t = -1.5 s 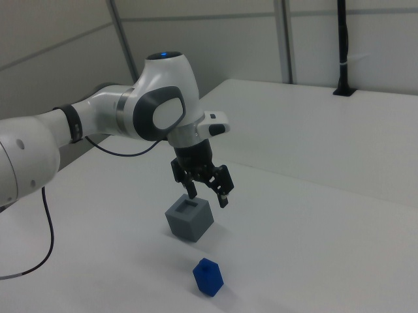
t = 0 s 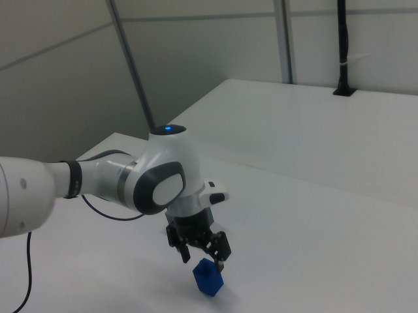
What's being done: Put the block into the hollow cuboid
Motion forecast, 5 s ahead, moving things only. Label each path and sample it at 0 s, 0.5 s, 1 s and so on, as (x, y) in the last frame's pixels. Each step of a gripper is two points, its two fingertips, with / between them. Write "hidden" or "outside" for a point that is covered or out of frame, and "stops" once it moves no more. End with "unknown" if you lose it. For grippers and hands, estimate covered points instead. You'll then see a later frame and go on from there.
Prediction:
blue block: (208, 277) (212, 276) (212, 252) (211, 211) (203, 200) (192, 196) (184, 194) (184, 197) (184, 199) stops
gripper: (220, 269)/(189, 260) (221, 281)/(195, 275) (218, 265)/(201, 261) (215, 214)/(200, 209) (207, 190)/(193, 184) (190, 189)/(177, 183) (186, 200)/(173, 195) (186, 203)/(173, 197) (186, 205)/(173, 199) (191, 204)/(167, 194) (195, 205)/(169, 199)

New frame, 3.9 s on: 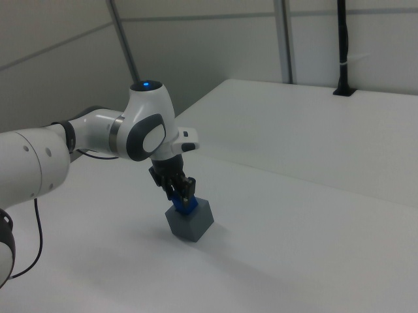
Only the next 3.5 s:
gripper: (186, 205)/(173, 199) (190, 206)/(169, 197) (194, 201)/(169, 194) (213, 210)/(187, 203) (227, 211)/(200, 203) stops

